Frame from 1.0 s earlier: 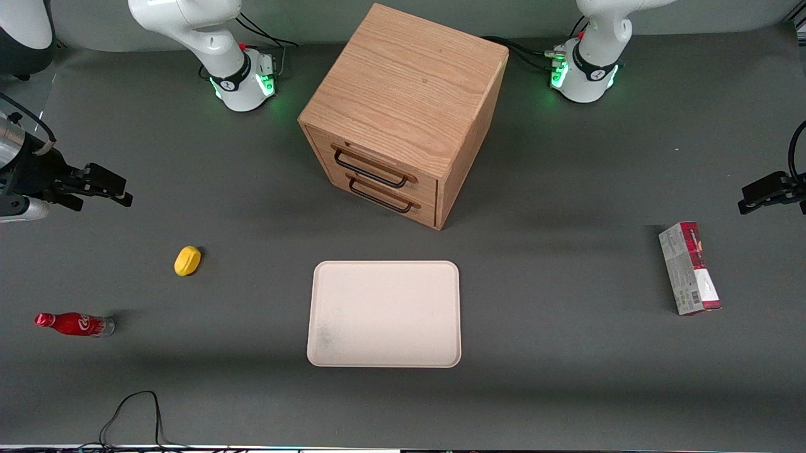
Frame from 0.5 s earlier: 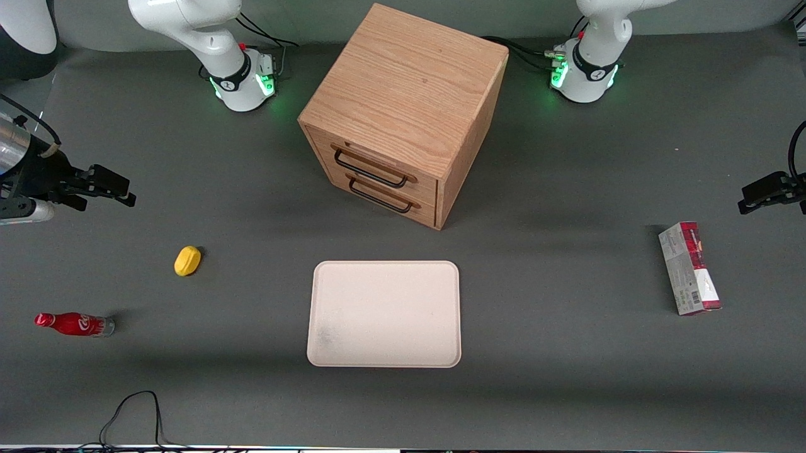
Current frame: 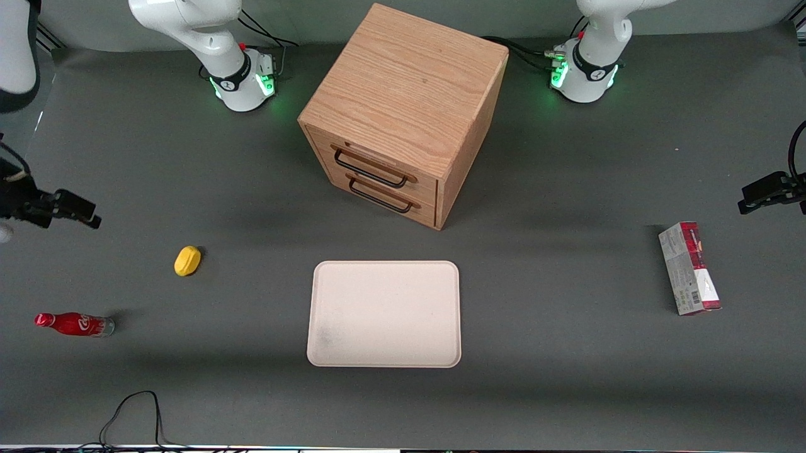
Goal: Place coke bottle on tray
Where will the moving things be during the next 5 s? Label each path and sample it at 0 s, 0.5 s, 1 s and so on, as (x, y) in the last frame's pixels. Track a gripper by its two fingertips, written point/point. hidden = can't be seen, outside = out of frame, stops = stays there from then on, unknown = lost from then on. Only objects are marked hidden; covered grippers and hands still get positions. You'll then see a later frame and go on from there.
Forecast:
red coke bottle: (77, 325) (77, 325) (77, 325) (77, 325) (77, 325) (95, 322) (162, 312) (229, 302) (289, 316) (314, 330) (321, 334)
gripper: (53, 223)/(99, 224) (5, 276)/(53, 274) (4, 313)/(46, 308) (36, 327)/(73, 320) (49, 327)/(71, 323) (57, 328)/(71, 326) (62, 324)/(78, 323) (182, 294)/(199, 296) (270, 314)/(287, 316) (299, 329)/(314, 330) (306, 332)/(320, 333)

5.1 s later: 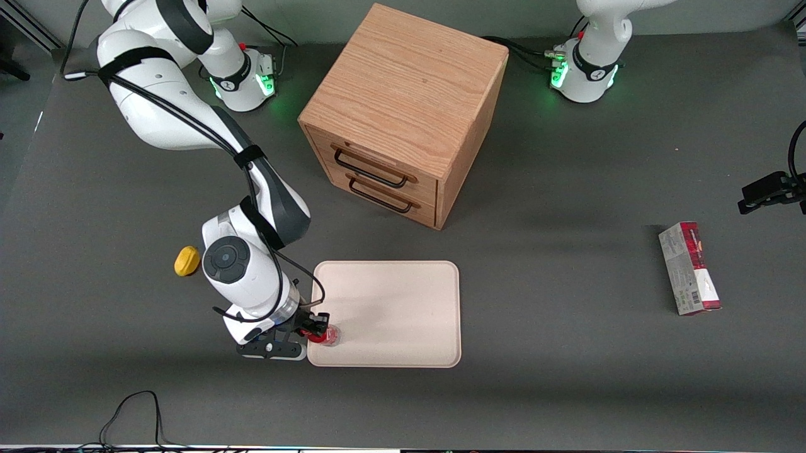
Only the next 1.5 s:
gripper: (304, 333)/(320, 334) (287, 335)/(325, 337) (217, 311)/(260, 315) (118, 250)/(162, 250)

